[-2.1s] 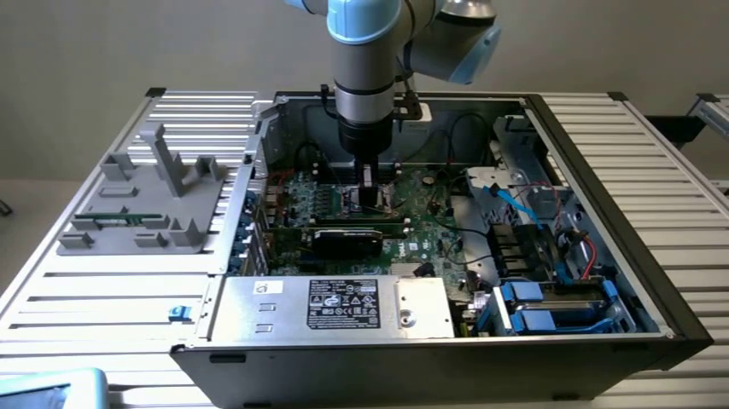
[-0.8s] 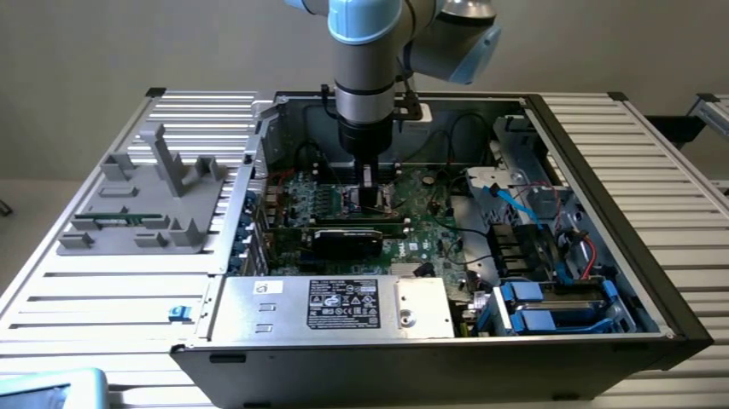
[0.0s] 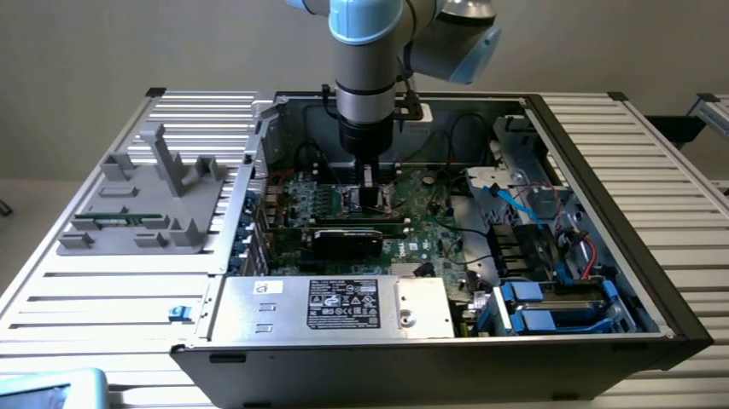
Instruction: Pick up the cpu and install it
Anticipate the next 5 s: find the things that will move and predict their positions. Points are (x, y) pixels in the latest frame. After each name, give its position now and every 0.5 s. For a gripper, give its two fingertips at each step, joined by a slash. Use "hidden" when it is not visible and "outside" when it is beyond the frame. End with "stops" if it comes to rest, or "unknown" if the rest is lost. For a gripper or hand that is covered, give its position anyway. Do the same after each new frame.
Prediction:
gripper: (367, 210)/(366, 189) (367, 210)/(365, 190) (367, 210)/(365, 190) (367, 210)/(365, 190) (367, 210)/(365, 190) (367, 211)/(365, 187) (367, 210)/(365, 186) (367, 204)/(366, 180) (368, 194)/(366, 170) (370, 184)/(368, 160) (376, 174)/(373, 150)

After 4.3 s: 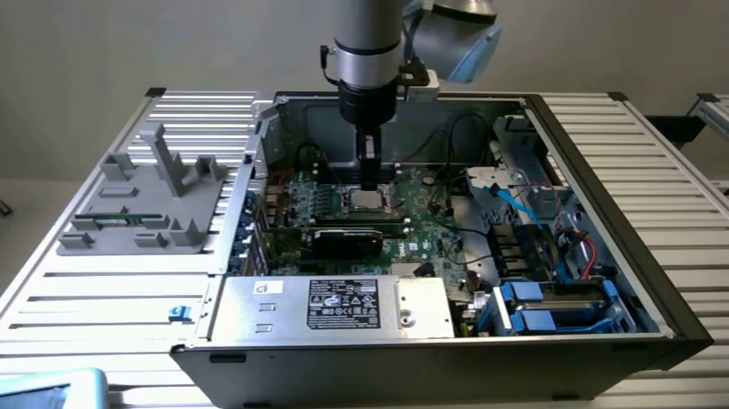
gripper: (369, 188)/(367, 164) (373, 178)/(371, 154) (378, 172)/(375, 147) (378, 172)/(376, 147) (378, 172)/(376, 147) (378, 171)/(376, 148) (378, 168)/(376, 154) (377, 163)/(377, 159) (380, 161)/(380, 161) (395, 162)/(395, 161) (408, 162)/(408, 162)

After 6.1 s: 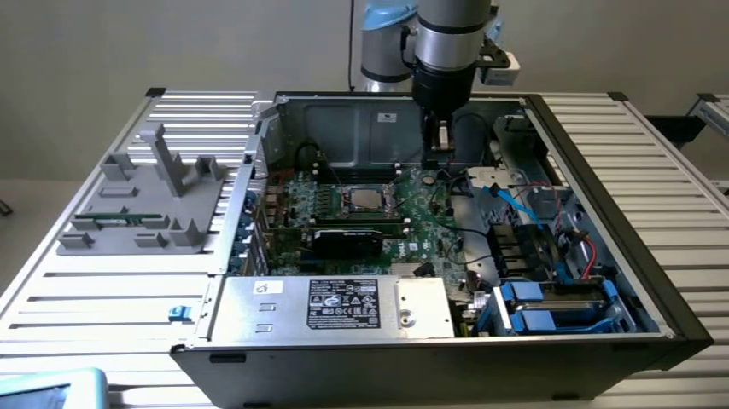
gripper: (429, 167)/(429, 166) (431, 171)/(431, 170) (433, 175)/(433, 174) (435, 179)/(435, 178) (434, 182)/(434, 181) (426, 183)/(426, 182) (419, 182)/(419, 181) (413, 179)/(413, 179) (401, 179)/(401, 178) (391, 179)/(391, 178) (381, 179)/(381, 178)

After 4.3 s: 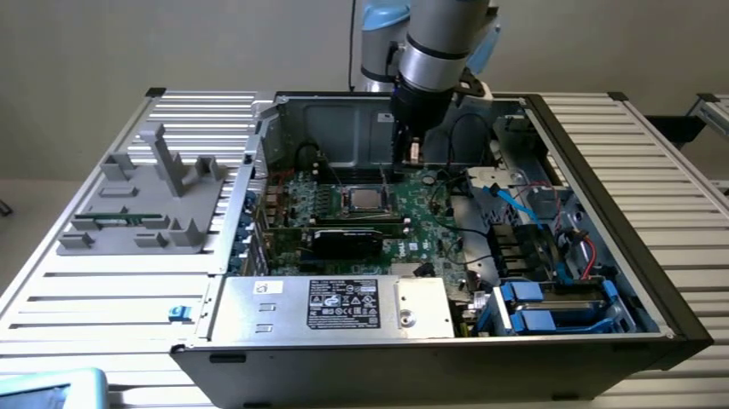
metal CPU socket load plate: (385, 187) (381, 188) (377, 189) (372, 190) (370, 192) (368, 195) stops
gripper: (395, 179)/(395, 178) (385, 179)/(385, 178) (375, 179)/(375, 179) (364, 182)/(364, 181) (355, 186)/(355, 185) (351, 190)/(351, 189) (349, 193)/(349, 192) (347, 195)/(347, 194) stops

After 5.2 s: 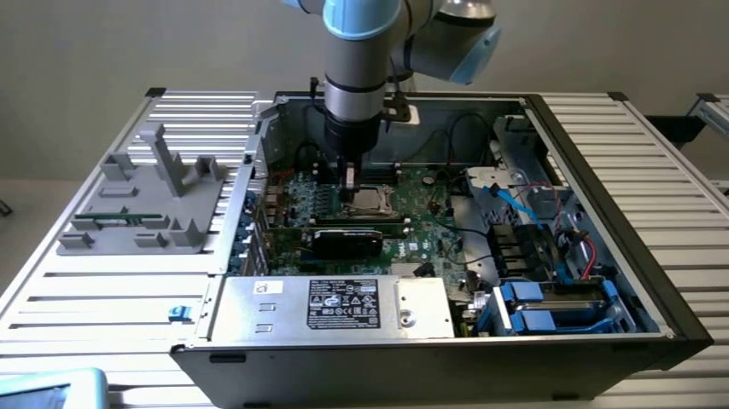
gripper: (346, 199)/(346, 198) (345, 199)/(345, 198) (343, 199)/(343, 198) (339, 197)/(339, 197) (333, 189)/(333, 188) (327, 179)/(327, 178) (323, 168)/(323, 167) (321, 163)/(321, 162) stops

